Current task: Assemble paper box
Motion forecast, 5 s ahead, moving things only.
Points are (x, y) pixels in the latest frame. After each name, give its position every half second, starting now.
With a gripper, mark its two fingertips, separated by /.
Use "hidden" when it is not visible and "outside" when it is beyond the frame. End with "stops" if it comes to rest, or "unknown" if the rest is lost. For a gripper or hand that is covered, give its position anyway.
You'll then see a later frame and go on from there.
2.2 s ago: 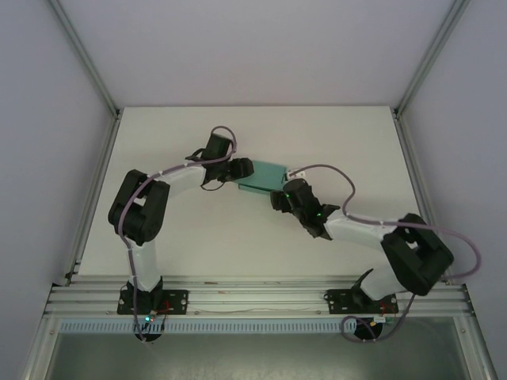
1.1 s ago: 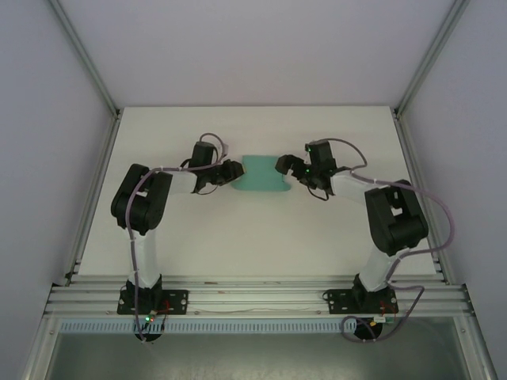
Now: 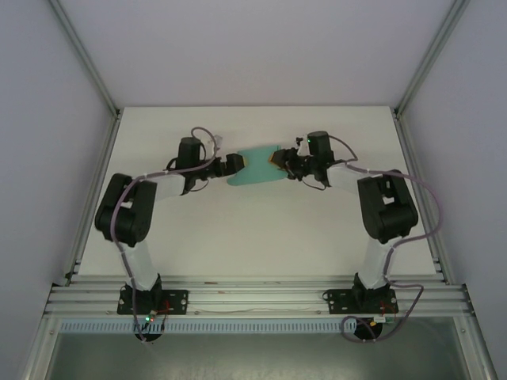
teal paper box: (257, 166) (265, 182) (265, 190) (266, 188) (266, 187) (266, 190) (265, 196) (265, 196) (265, 194) stops
robot's left gripper: (233, 164)/(247, 162) (259, 170)/(266, 200) (252, 181)/(253, 210) (254, 182)/(255, 195) (253, 183)/(253, 195) (253, 190)/(253, 201) (253, 192)/(253, 202) (254, 192)/(254, 202) (254, 190)/(255, 200) (253, 188)/(255, 199) (251, 183)/(256, 202)
robot's right gripper: (267, 162)/(272, 165) (275, 175)/(279, 184) (275, 183)/(279, 193) (275, 180)/(281, 192) (285, 164)/(299, 187) (308, 172)/(332, 166) (283, 180)/(292, 168) (285, 181)/(286, 181) (283, 180)/(283, 180) stops

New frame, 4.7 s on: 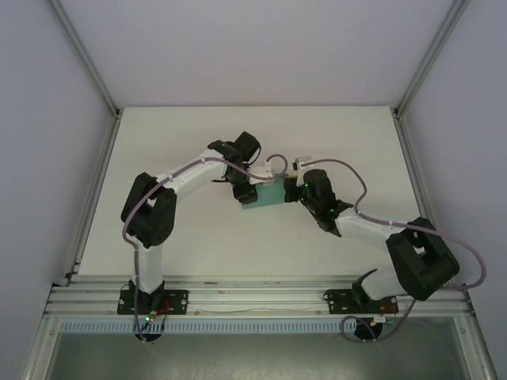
robot's left gripper: (253, 187)/(255, 199) (249, 177)/(256, 202) (227, 179)/(241, 197) (233, 178)/(241, 186) (235, 175)/(238, 178) (238, 176)/(239, 177) (239, 180)/(239, 180) (240, 186)/(240, 186) (241, 185)/(241, 185) (244, 184)/(245, 185) (238, 188)/(247, 191)
robot's right gripper: (282, 178)/(282, 178) (281, 179)/(281, 179) (278, 180)/(278, 180) (278, 180)/(278, 180) (277, 180)/(277, 180) (277, 180)/(278, 180) (277, 182)/(277, 182) (278, 186)/(278, 185) (274, 190)/(286, 186) (280, 173)/(295, 171) (281, 177)/(291, 177)

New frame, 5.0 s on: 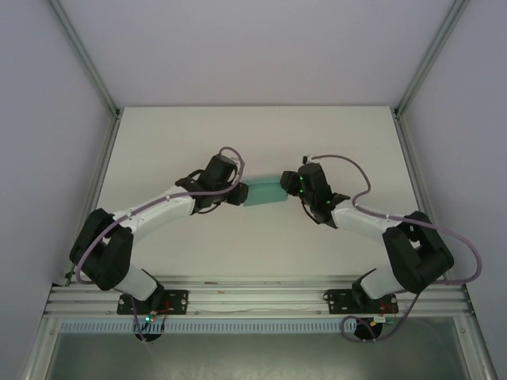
teal paper box: (264, 191) (264, 190) (264, 189) (264, 188) (261, 188) (261, 188) (261, 188) (261, 186) (267, 178) (269, 184) (269, 185)
robot's left gripper: (238, 188)/(247, 191) (226, 180)/(246, 181) (239, 185)/(246, 185) (244, 184)/(244, 184) (232, 172)/(251, 172) (187, 158)/(215, 155) (173, 188)/(200, 181) (165, 186)/(193, 179) stops
robot's right gripper: (281, 177)/(291, 177) (281, 177)/(290, 177) (281, 180)/(287, 180) (284, 181)/(285, 181) (277, 178)/(291, 177) (261, 190)/(273, 165) (260, 194)/(258, 172) (260, 190)/(258, 179) (264, 180)/(263, 169) (269, 189)/(266, 174) (270, 206)/(270, 179)

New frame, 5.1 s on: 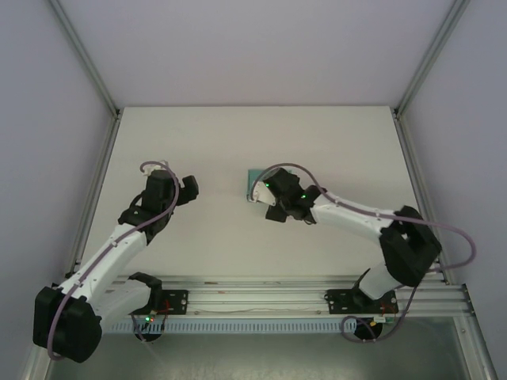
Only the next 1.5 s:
robot's left gripper: (163, 187)/(191, 180) (148, 174)/(178, 167) (142, 184)/(170, 178) (143, 180)/(171, 176)
robot's right gripper: (270, 209)/(271, 180) (301, 162)/(330, 147) (337, 176)/(366, 177) (346, 173)/(373, 177)

